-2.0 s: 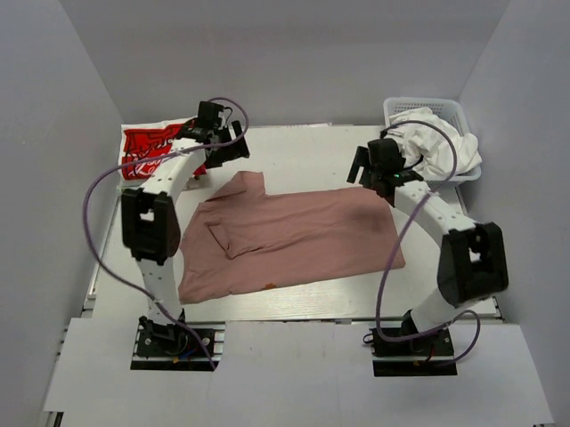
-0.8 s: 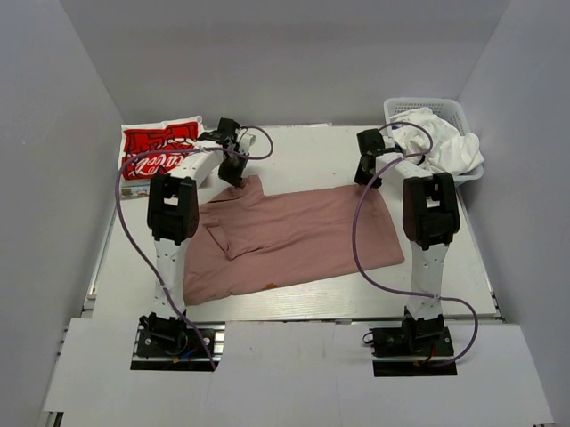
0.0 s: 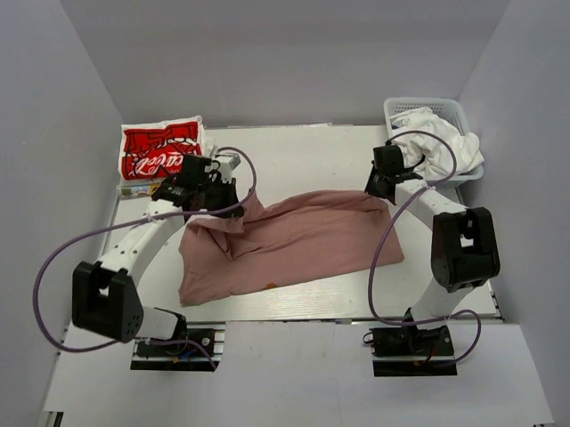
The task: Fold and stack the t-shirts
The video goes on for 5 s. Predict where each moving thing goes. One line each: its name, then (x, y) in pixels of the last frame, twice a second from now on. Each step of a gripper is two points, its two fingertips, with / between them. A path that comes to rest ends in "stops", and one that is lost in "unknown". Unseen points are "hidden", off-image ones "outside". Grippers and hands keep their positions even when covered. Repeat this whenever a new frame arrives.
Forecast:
dusty pink t-shirt: (287, 245) (286, 255) (286, 256) (287, 247) (297, 211) (297, 211) (297, 211) (297, 211) (296, 201) (296, 182) (296, 176)
robot's left gripper: (243, 213)/(243, 213) (225, 274)/(248, 269) (222, 263)/(249, 255) (234, 239)/(260, 232) (289, 150)/(306, 141) (285, 146)/(305, 141) (257, 272)/(280, 269) (273, 299)/(284, 298) (282, 276)/(282, 276) (279, 200)/(279, 200) (243, 205)/(269, 199)
robot's right gripper: (373, 190)/(373, 190) (376, 212)/(399, 223) (361, 198)/(386, 206) (339, 229)/(361, 233) (310, 308)/(326, 296) (310, 287)/(329, 272) (317, 290)/(341, 283) (323, 294)/(335, 292) (324, 267)/(324, 267) (318, 194)/(318, 194) (304, 187)/(329, 189)

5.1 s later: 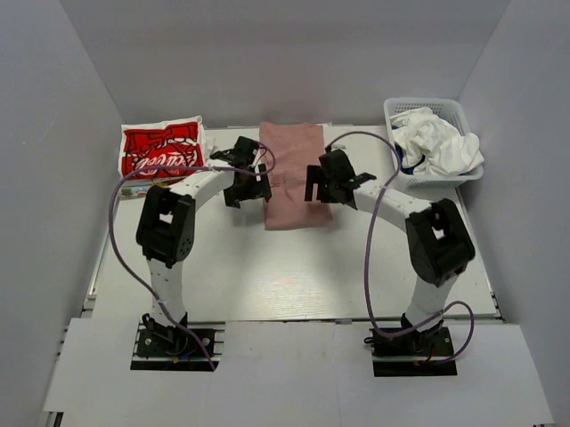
dusty pink t-shirt: (296, 176) (295, 179) (293, 186) (294, 208) (289, 201) (287, 197) (287, 197) (283, 195) (261, 183) (210, 152) (180, 138)
robot's left gripper: (242, 206)/(268, 201) (260, 225)/(275, 222) (268, 233)/(268, 233) (273, 218)/(273, 218) (264, 178)/(264, 178) (254, 171)/(273, 165) (250, 196)/(274, 195) (272, 192)/(272, 192) (243, 171)/(244, 171) (206, 127)/(207, 128) (150, 122)/(151, 122)
robot's right gripper: (308, 195)/(333, 196) (320, 212)/(336, 214) (326, 226)/(326, 226) (333, 217)/(333, 217) (318, 170)/(318, 170) (311, 161)/(322, 164) (310, 172)/(332, 177) (315, 171)/(337, 176) (326, 185)/(350, 188) (327, 186)/(351, 189) (324, 177)/(348, 180)

